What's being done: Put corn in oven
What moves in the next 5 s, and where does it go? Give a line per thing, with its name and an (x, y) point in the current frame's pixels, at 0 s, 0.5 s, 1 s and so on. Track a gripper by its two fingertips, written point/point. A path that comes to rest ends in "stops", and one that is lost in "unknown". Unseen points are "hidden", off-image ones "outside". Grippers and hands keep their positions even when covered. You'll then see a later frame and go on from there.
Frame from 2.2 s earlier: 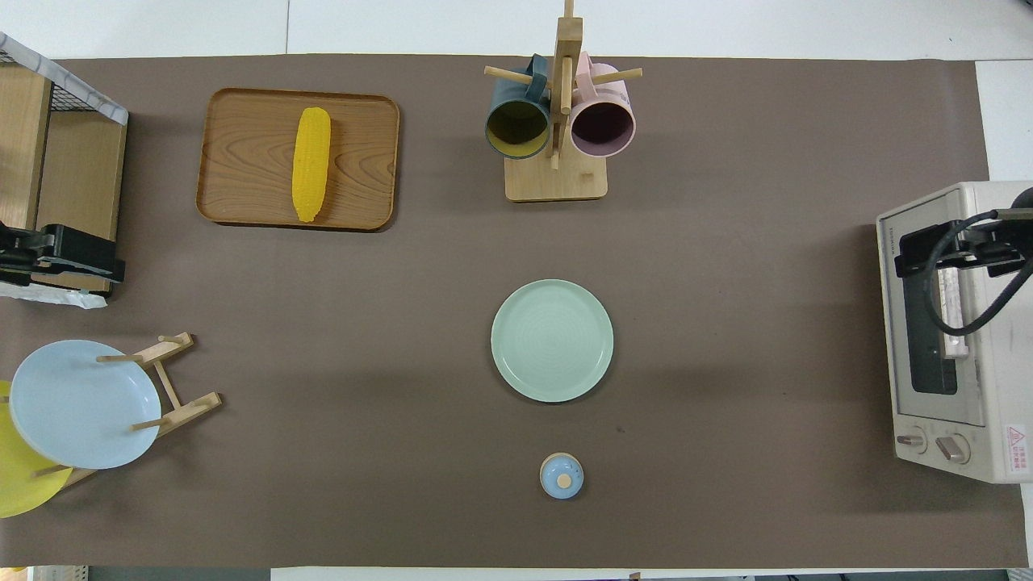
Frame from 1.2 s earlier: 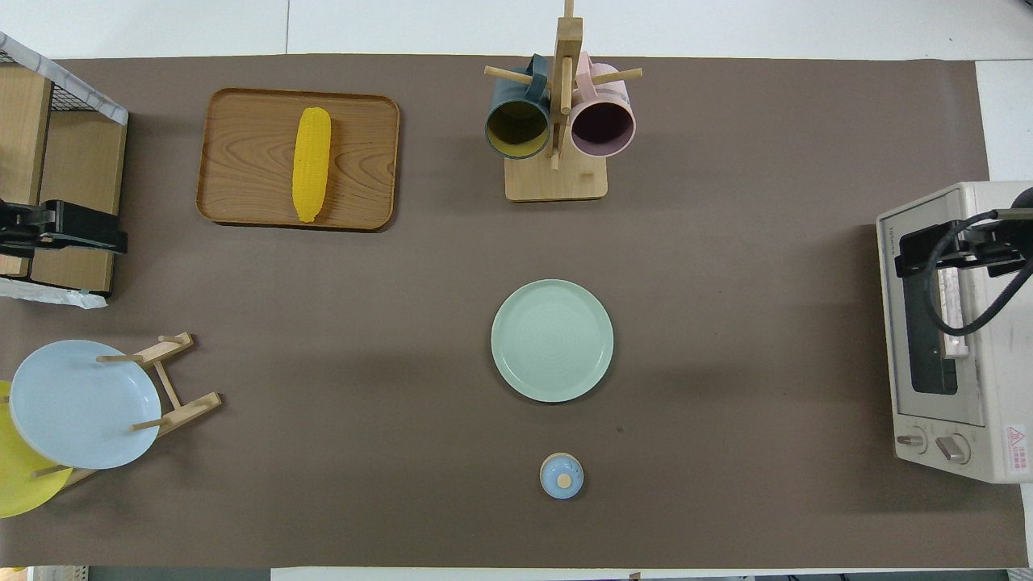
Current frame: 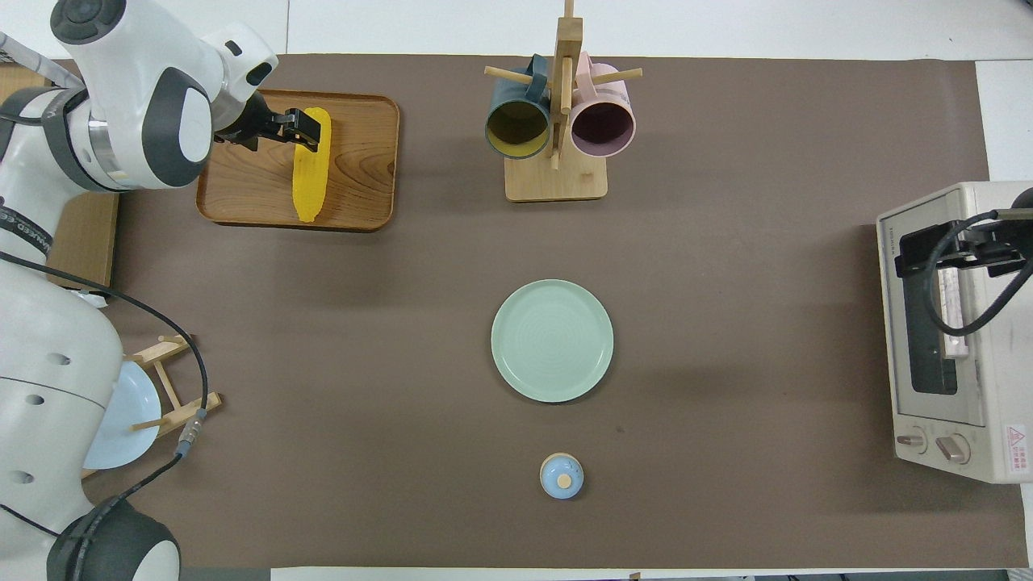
yellow corn cob: (312, 163) (310, 163) (308, 163) (333, 191) (498, 332) (539, 347) (553, 345) stops
toaster oven door with glass window: (931, 307) (931, 307) (931, 307) (931, 307) (931, 307) (931, 307) (931, 307) (931, 307) (931, 307) (923, 308) (889, 310)
robot's left gripper: (311, 140)/(256, 139) (332, 153)/(280, 148) (324, 151)/(294, 149) (348, 172)/(312, 178) (506, 299)/(471, 306) (565, 330)/(531, 338) (567, 324)/(535, 331) (555, 313)/(497, 326) (351, 230)/(285, 245) (166, 245)/(87, 252) (148, 274)/(65, 281)
robot's right gripper: (991, 266)/(904, 266) (991, 266)/(904, 266) (991, 266)/(904, 266) (991, 266)/(904, 266) (1010, 291)/(922, 288) (1031, 298)/(943, 293) (931, 297)/(892, 300) (949, 304)/(948, 304) (959, 307)/(959, 308) (946, 306)/(945, 306) (860, 300)/(859, 300)

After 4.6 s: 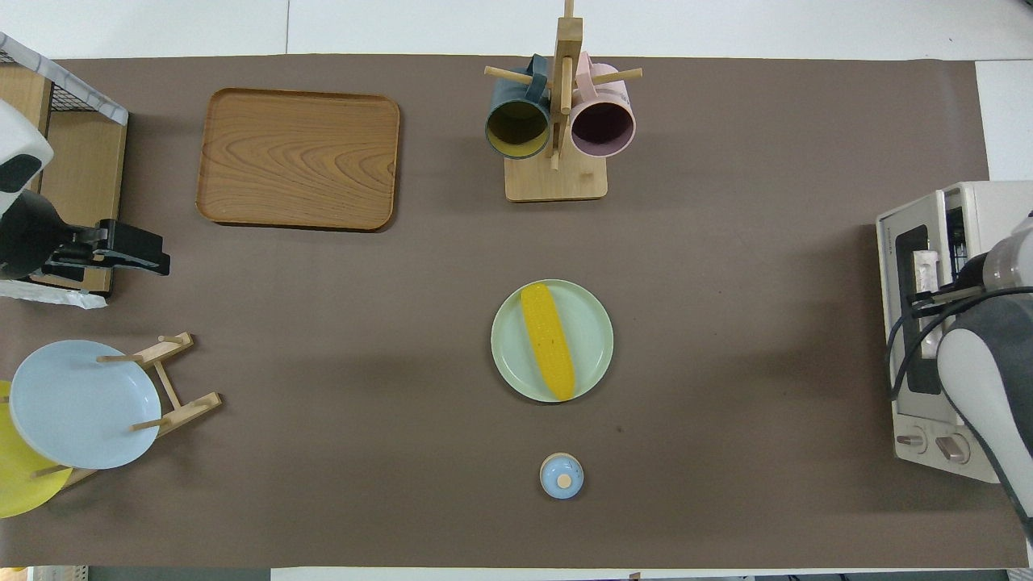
yellow corn cob: (547, 341) (547, 341) (547, 341) (547, 341) (547, 341) (547, 341) hidden (547, 341) (546, 343) (582, 336) (672, 324)
pale green plate: (552, 341) (552, 341) (552, 341) (552, 341) (552, 341) (552, 341) (552, 341) (552, 341) (552, 342) (574, 336) (652, 324)
toaster oven door with glass window: (922, 308) (881, 311) (858, 312) (848, 314) (840, 316) stops
robot's left gripper: (160, 257)/(80, 265) (148, 273)/(65, 280) (154, 251)/(74, 258) (138, 250)/(58, 259) (143, 250)/(63, 258) (135, 250)/(53, 255) (135, 258)/(52, 263) stops
robot's right gripper: (933, 305)/(933, 305) (846, 298)/(846, 298) (804, 290)/(803, 290) (791, 289)/(790, 290) (764, 297)/(763, 297) (700, 295)/(695, 296) (572, 311)/(519, 315) (516, 328)/(459, 330) (506, 340)/(479, 341) (521, 347)/(516, 348) (596, 321)/(591, 321)

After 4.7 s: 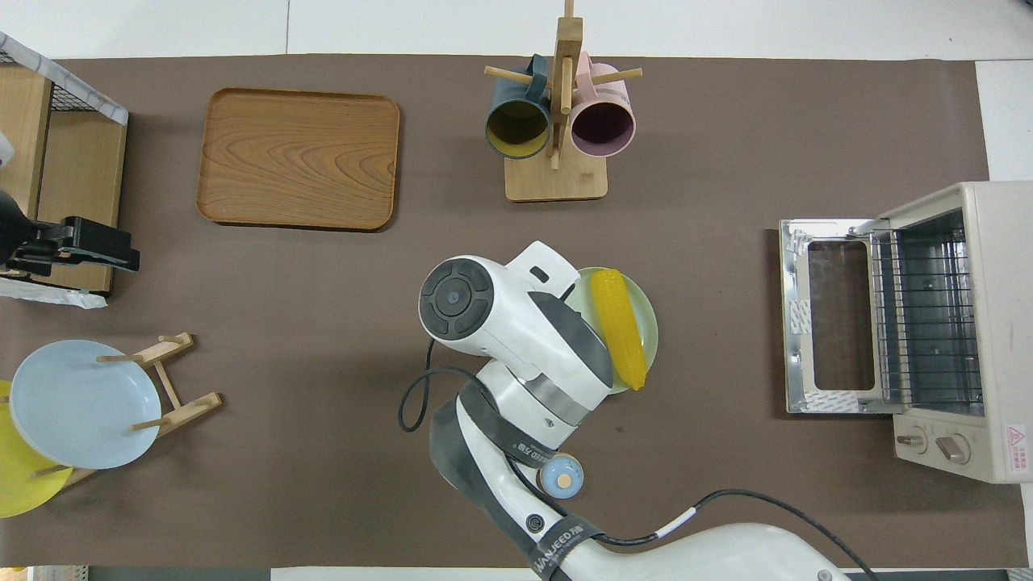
yellow corn cob: (618, 328) (720, 321) (821, 314) (921, 307) hidden hidden hidden hidden hidden (935, 303) (935, 303)
pale green plate: (596, 329) (701, 319) (806, 310) (909, 300) hidden hidden hidden hidden hidden (926, 305) (926, 305)
robot's right gripper: (549, 332)/(544, 332) (642, 317)/(636, 318) (784, 306)/(778, 307) (842, 300)/(836, 301) (876, 308)/(870, 310) (883, 310)/(877, 311) (875, 314)/(855, 317) (882, 306)/(835, 313) (784, 308)/(781, 308) (763, 317)/(763, 317) (772, 320)/(772, 320)

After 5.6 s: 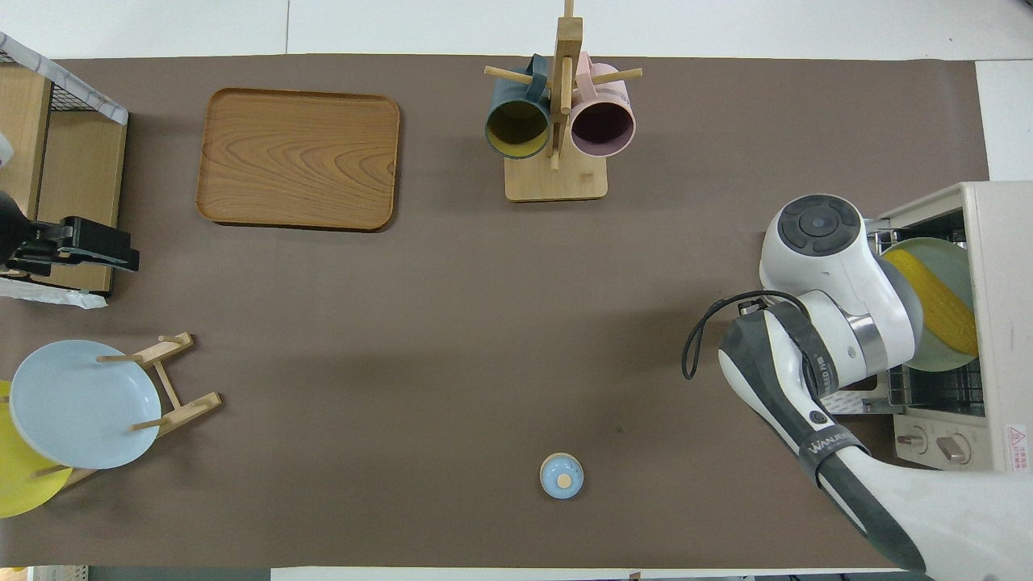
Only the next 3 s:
toaster oven door with glass window: (838, 316) (879, 311) (925, 307) stops
robot's right gripper: (787, 320)/(786, 320) (877, 312)/(877, 312) (940, 314)/(939, 315) (946, 313)/(935, 316) (950, 283)/(878, 295) (954, 271)/(871, 285) (959, 260)/(874, 272)

